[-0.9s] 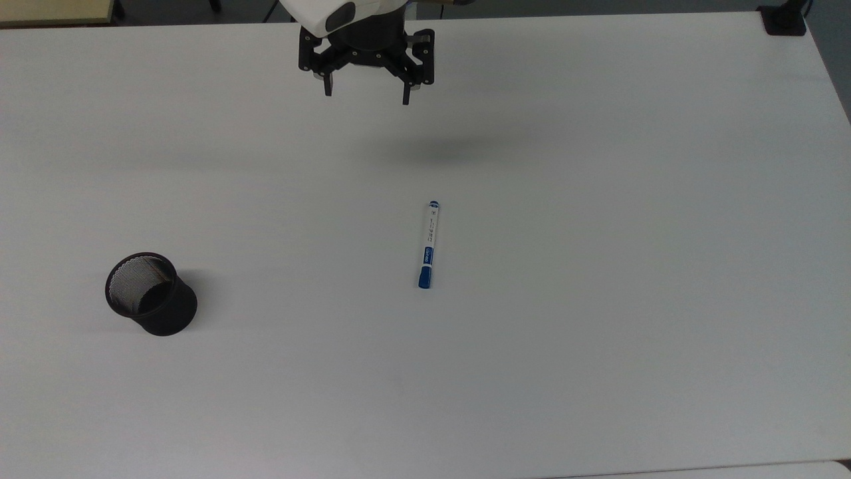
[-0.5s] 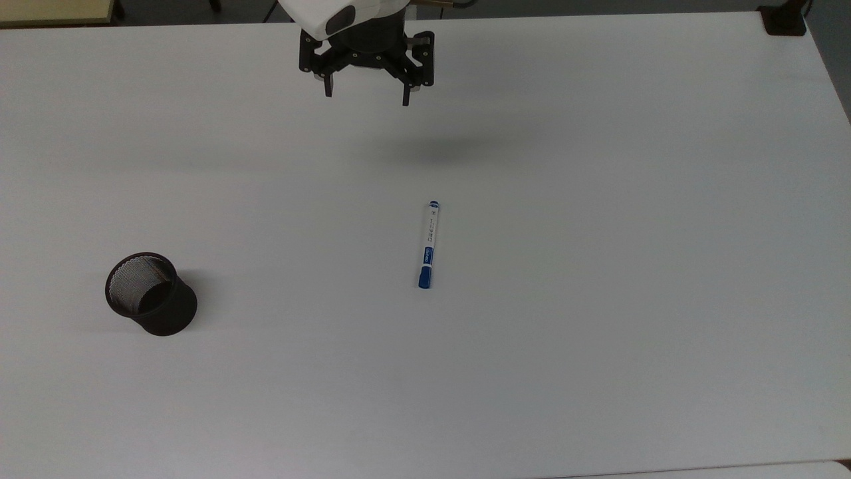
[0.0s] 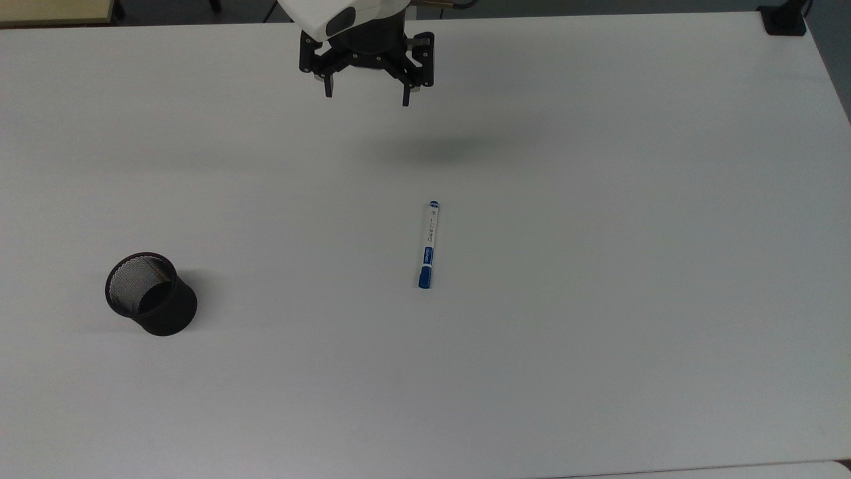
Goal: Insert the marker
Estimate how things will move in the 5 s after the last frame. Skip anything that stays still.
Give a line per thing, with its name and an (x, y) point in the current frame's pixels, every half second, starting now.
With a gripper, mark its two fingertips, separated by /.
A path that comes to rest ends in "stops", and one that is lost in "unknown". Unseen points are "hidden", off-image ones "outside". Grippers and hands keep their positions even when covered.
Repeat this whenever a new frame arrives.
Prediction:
blue and white marker: (429, 245) (429, 245) (429, 245) (429, 245) (429, 245) (428, 246) (393, 256) (292, 255) (147, 269) (101, 285) (121, 300)
gripper: (331, 91)/(401, 99) (350, 116)/(419, 121) (406, 179)/(469, 180) (412, 244)/(457, 249) (412, 268)/(436, 270) (416, 273)/(434, 275) (398, 283)/(409, 285) (272, 281)/(284, 285) (111, 288)/(123, 294) (64, 301)/(76, 308) (62, 298)/(99, 319)

